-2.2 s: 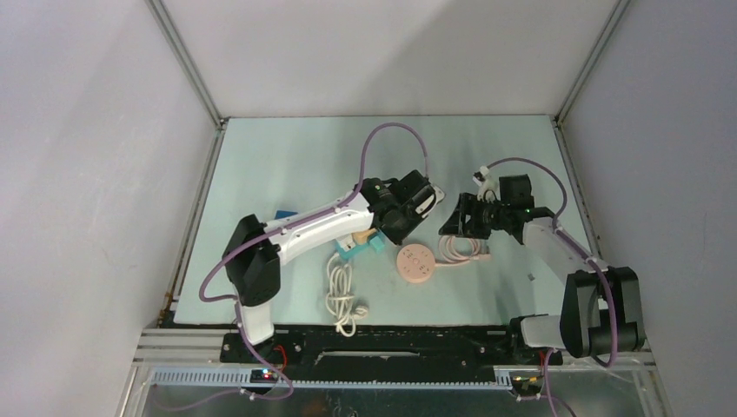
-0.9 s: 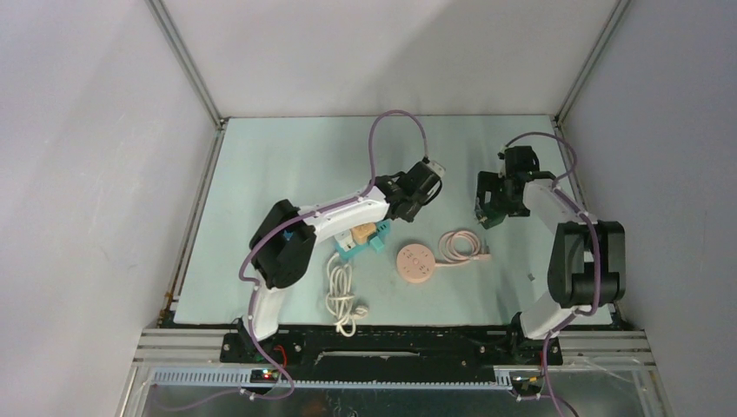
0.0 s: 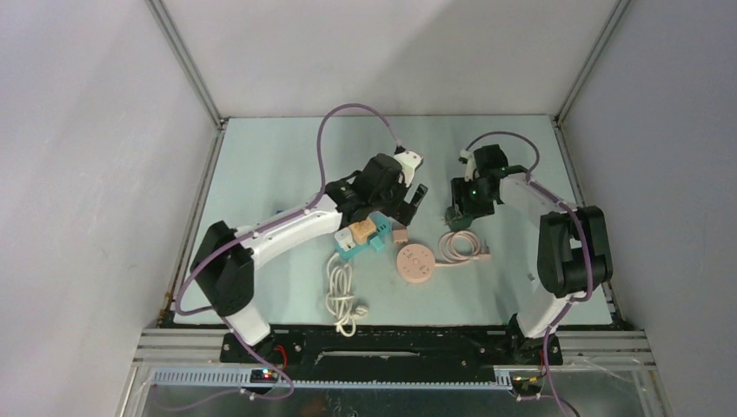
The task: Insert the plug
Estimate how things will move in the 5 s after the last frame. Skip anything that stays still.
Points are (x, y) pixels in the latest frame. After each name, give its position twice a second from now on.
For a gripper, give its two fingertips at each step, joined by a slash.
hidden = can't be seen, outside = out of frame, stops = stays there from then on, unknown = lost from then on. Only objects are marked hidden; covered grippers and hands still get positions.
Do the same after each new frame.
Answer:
dark green cube plug: (458, 218) (439, 217) (428, 218) (424, 217) (422, 218) (413, 225) (413, 225) (412, 222) stops
robot's left gripper: (388, 193)/(415, 211) (393, 209)/(413, 232) (407, 202)/(422, 234) (422, 205)/(434, 230) (418, 206)/(428, 225) (411, 215)/(418, 239) (411, 214)/(418, 239) (410, 211)/(417, 236) (408, 208)/(416, 232) stops
robot's right gripper: (454, 218)/(471, 216) (439, 219)/(454, 216) (429, 221)/(443, 217) (423, 222)/(437, 219) (427, 217)/(450, 213) (428, 217)/(438, 215) (413, 221)/(417, 219) (412, 220)/(412, 220) (413, 216)/(414, 216) (416, 218)/(419, 218) (419, 224)/(422, 223)

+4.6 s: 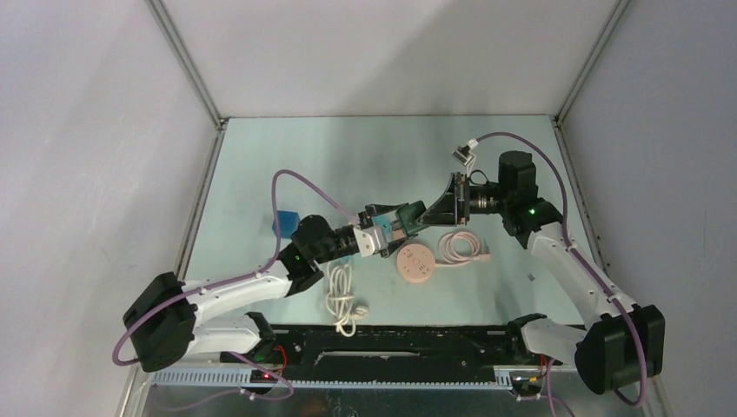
dark green cube plug: (412, 218) (413, 217) (415, 218) (428, 229) (442, 240) (449, 249) (447, 247) (445, 248) (442, 250) (433, 257) (430, 263)
tan cube plug: (363, 230) (363, 230) (363, 230) (363, 230) (363, 230) (363, 230) (362, 224) (360, 215) hidden (360, 215) (360, 215)
robot's left gripper: (410, 207)/(417, 231) (412, 206)/(419, 230) (412, 206)/(420, 231) (398, 196)/(415, 233) (377, 222)/(398, 249) (387, 268)/(403, 283) (389, 265)/(405, 271) (404, 246)/(418, 249) (398, 233)/(414, 240) (356, 230)/(379, 241) (323, 226)/(351, 235)
robot's right gripper: (417, 220)/(421, 219) (418, 222)/(421, 222) (416, 218)/(416, 218) (424, 220)/(428, 220) (441, 239)/(452, 238) (447, 250)/(461, 248) (442, 250)/(455, 247) (443, 251)/(457, 249) (441, 249)/(455, 244) (430, 260)/(445, 251) (425, 266)/(440, 255)

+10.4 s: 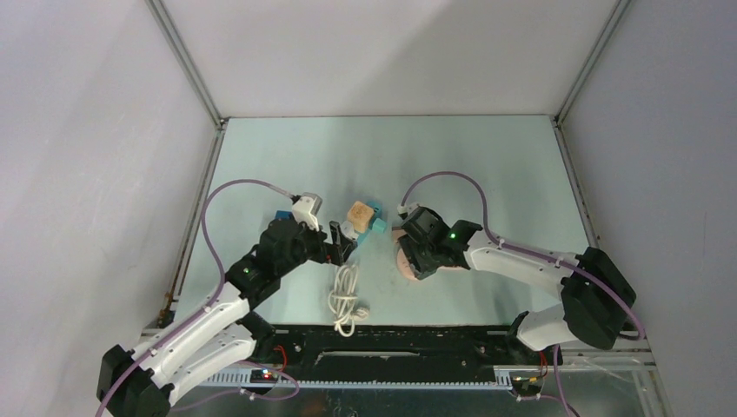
blue cube plug: (287, 225) (287, 225) (287, 225) (289, 226) (297, 220) (308, 213) (311, 210) (312, 211) (313, 212) (316, 210) (319, 207)
robot's left gripper: (327, 234)/(355, 242) (326, 232)/(353, 239) (292, 215)/(321, 207) (268, 240)/(289, 216) (277, 224)/(296, 201) (292, 212)/(318, 197) (297, 195)/(326, 186) (294, 219)/(318, 199) (301, 221)/(322, 201) (304, 206)/(321, 197) (310, 200)/(331, 197)
robot's right gripper: (417, 271)/(434, 262) (410, 270)/(432, 258) (417, 252)/(448, 239) (416, 259)/(445, 245) (414, 260)/(442, 245) (412, 260)/(440, 246) (412, 261)/(439, 246) (409, 265)/(435, 249) (409, 266)/(435, 250) (409, 267)/(435, 252) (411, 256)/(436, 243)

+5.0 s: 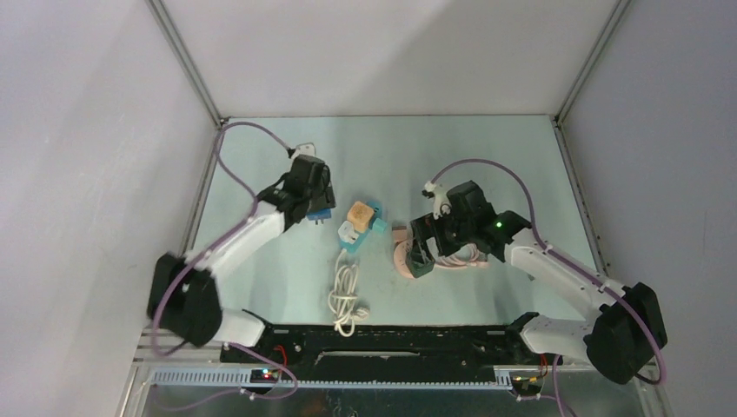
blue cube plug: (319, 207) hidden (385, 250) (388, 246) (393, 242) (402, 237) (405, 235) (400, 236) stops
robot's left gripper: (309, 201)/(330, 198) (350, 214)/(364, 230) (387, 240)/(389, 265) (389, 235)/(392, 260) (387, 233)/(391, 257) (381, 212)/(394, 248) (391, 216)/(401, 252) (398, 226)/(405, 259) (398, 228)/(403, 253) (398, 230)/(403, 255) (397, 223)/(404, 253)
robot's right gripper: (410, 257)/(436, 245) (420, 234)/(438, 225) (397, 251)/(410, 241) (377, 257)/(397, 245) (374, 255)/(388, 247) (399, 241)/(415, 233) (402, 249)/(415, 240) (395, 252)/(407, 243) (394, 251)/(406, 243) (398, 241)/(417, 228) (398, 242)/(410, 235)

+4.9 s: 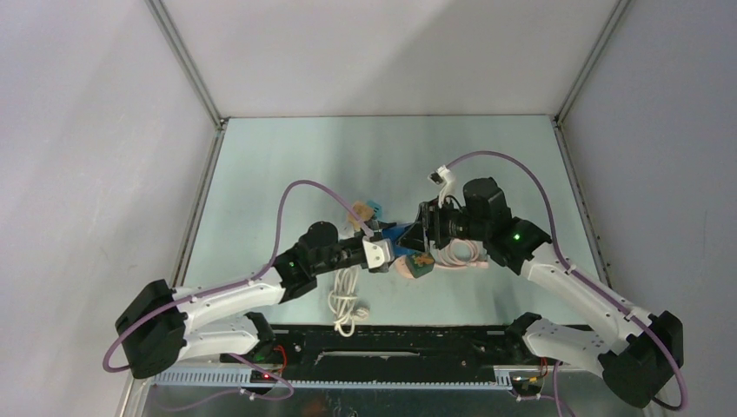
blue cube plug: (398, 240) (416, 239) (420, 251) (429, 242) (434, 240) (434, 246) (424, 253) (410, 252) (405, 242) (396, 225) (387, 208)
robot's left gripper: (397, 227)/(404, 251) (368, 204)/(393, 231) (329, 207)/(361, 215) (345, 220)/(372, 227) (376, 244)/(397, 247) (381, 247)/(399, 253) (388, 238)/(398, 268) (399, 244)/(410, 277) (404, 241)/(411, 262) (381, 209)/(393, 229) (370, 187)/(381, 198)
robot's right gripper: (398, 241)/(410, 235) (423, 233)/(433, 226) (423, 256)/(422, 243) (421, 251)/(424, 240) (442, 241)/(456, 236) (444, 245)/(458, 239) (422, 258)/(432, 247) (407, 258)/(418, 248) (404, 254)/(415, 244) (409, 230)/(428, 221) (401, 199)/(409, 199)

